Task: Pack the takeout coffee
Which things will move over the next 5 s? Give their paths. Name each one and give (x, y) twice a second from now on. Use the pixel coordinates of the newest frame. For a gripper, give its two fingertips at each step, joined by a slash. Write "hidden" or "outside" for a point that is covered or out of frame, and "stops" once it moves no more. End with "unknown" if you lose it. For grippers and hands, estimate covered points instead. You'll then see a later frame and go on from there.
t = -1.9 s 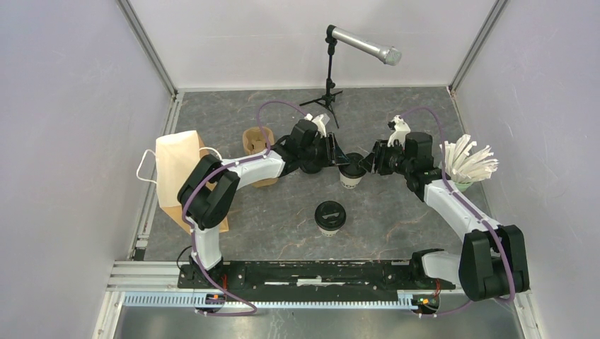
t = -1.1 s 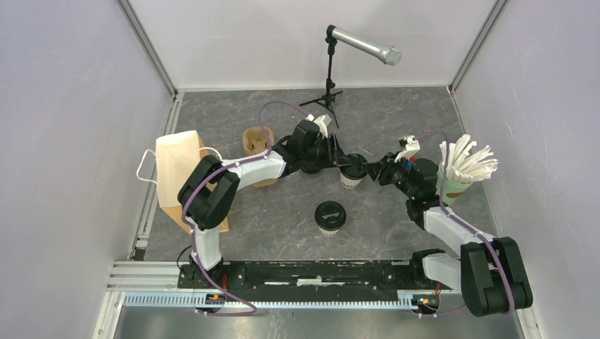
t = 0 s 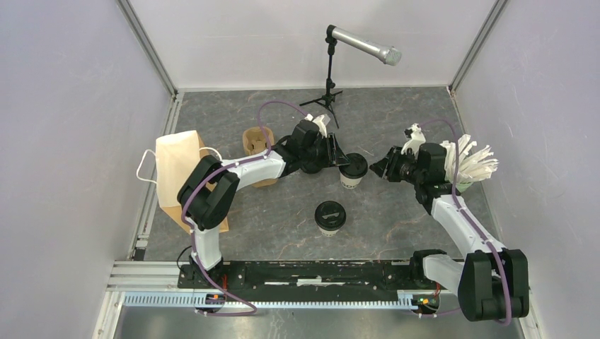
robot's left gripper: (341, 164)/(349, 163) (341, 164)/(349, 163) (341, 164)/(349, 163) (342, 164)/(350, 163) (343, 164)/(351, 163) (343, 164)/(351, 163) (342, 165)/(350, 164) (343, 165)/(350, 164) (340, 157)/(353, 156) (310, 151)/(333, 152) (291, 173)/(312, 175)
robot's right gripper: (370, 166)/(375, 166) (367, 171)/(371, 171) (365, 171)/(369, 171) (369, 198)/(373, 198) (373, 157)/(380, 157) (365, 163)/(370, 163) (366, 165)/(370, 164) (367, 165)/(371, 165) (368, 141)/(377, 140) (351, 168)/(373, 157) (354, 160)/(372, 152)

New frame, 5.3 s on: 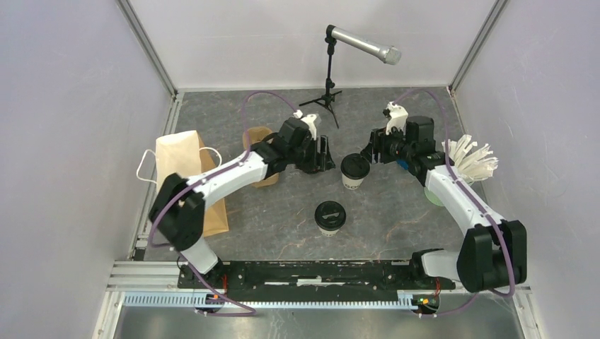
robot's left gripper: (318, 165)/(334, 166) (335, 162)/(348, 162) (341, 161)/(351, 161) (343, 162)/(351, 162) (343, 162)/(351, 162) (343, 162)/(351, 162) (346, 160)/(353, 161) (347, 159)/(354, 161) (347, 160)/(353, 161) (346, 158)/(353, 159) (340, 152)/(353, 153)
robot's right gripper: (362, 153)/(375, 148) (362, 164)/(372, 163) (364, 168)/(370, 168) (367, 167)/(370, 167) (366, 168)/(370, 168) (366, 169)/(370, 169) (368, 162)/(375, 164) (368, 160)/(372, 162) (369, 161)/(372, 162) (369, 152)/(376, 155) (362, 147)/(376, 148)

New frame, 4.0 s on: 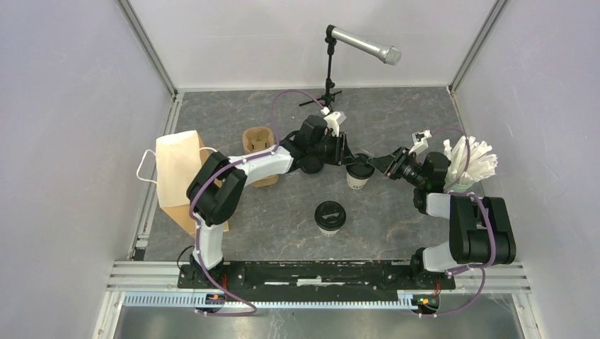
white coffee cup with black lid: (330, 217) (330, 217) (330, 217) (330, 217) (330, 217) (329, 217) (329, 217) (365, 201) (378, 193) (385, 189) (386, 188)
robot's left gripper: (347, 160)/(354, 161) (345, 158)/(353, 159) (339, 152)/(352, 153) (303, 152)/(325, 156) (275, 167)/(298, 174) (263, 162)/(288, 169) (254, 160)/(280, 166) (250, 160)/(276, 165) (247, 161)/(274, 166) (247, 161)/(275, 167) (246, 155)/(274, 160)
robot's right gripper: (369, 161)/(372, 162) (370, 149)/(377, 152) (361, 149)/(376, 149) (346, 166)/(368, 154) (322, 220)/(337, 198) (320, 222)/(336, 199) (317, 219)/(332, 199) (352, 196)/(372, 185) (374, 181)/(396, 175) (373, 178)/(399, 170) (368, 168)/(393, 158)

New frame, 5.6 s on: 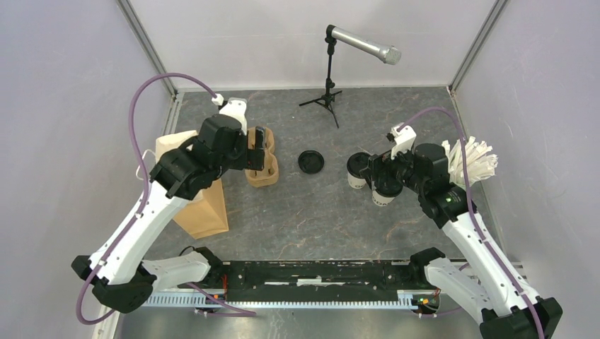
robot's left gripper: (231, 149)/(262, 153) (208, 132)/(240, 130) (177, 158)/(205, 148) (175, 171)/(203, 158) (180, 176)/(207, 164) (180, 179)/(208, 167) stops
robot's right gripper: (361, 171)/(384, 159) (338, 181)/(359, 169) (317, 157)/(339, 151) (259, 151)/(276, 146) (250, 147)/(265, 142) (253, 154)/(266, 149) stops

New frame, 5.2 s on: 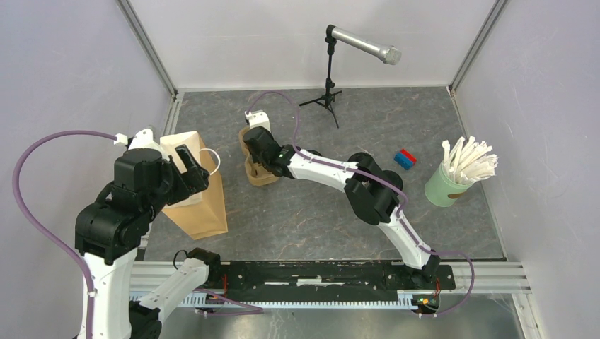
brown pulp cup carrier: (259, 155) (255, 151) (258, 150) (258, 146) (260, 134) (292, 116) (314, 119) (317, 120) (320, 119) (324, 118) (329, 118)
robot's left gripper: (178, 183)/(206, 171) (178, 183)/(206, 171) (179, 183)/(207, 171) (179, 184)/(208, 172) (177, 181)/(206, 169) (177, 164)/(204, 152) (182, 162)/(212, 153) (182, 167)/(208, 158) (190, 164)/(206, 160) (195, 166)/(195, 166) (198, 160)/(198, 160)
robot's right gripper: (254, 149)/(262, 146) (254, 146)/(261, 143) (256, 146)/(265, 143) (256, 146)/(265, 143) (256, 129)/(265, 126) (288, 112)/(298, 109) (310, 115)/(321, 112) (313, 116)/(323, 113) (315, 116)/(325, 112) (320, 113)/(331, 109) (323, 113)/(334, 110)

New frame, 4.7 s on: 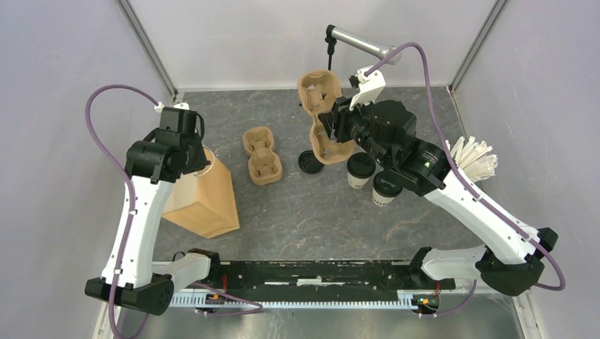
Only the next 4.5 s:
brown pulp cup carrier: (326, 117) (332, 119) (356, 119) (373, 118) (380, 116) (367, 117) (354, 118) (329, 142) (308, 164) (301, 176)
brown paper bag with handles: (198, 186) (202, 184) (237, 194) (266, 194) (295, 198) (299, 200) (303, 202) stops
robot's left gripper: (198, 163)/(198, 163) (202, 164)/(202, 164) (227, 171)/(227, 171) (280, 178)/(280, 178) (304, 193)/(304, 193) (303, 184)/(309, 203) (273, 166)/(296, 181) (239, 179)/(255, 176) (246, 192)/(257, 189) (259, 185)/(260, 184)
robot's right gripper: (321, 113)/(332, 109) (327, 115)/(338, 112) (351, 115)/(363, 111) (365, 114)/(377, 111) (387, 108)/(400, 107) (384, 109)/(397, 107) (348, 117)/(360, 111) (318, 132)/(327, 120) (304, 150)/(309, 136) (304, 164)/(311, 144)

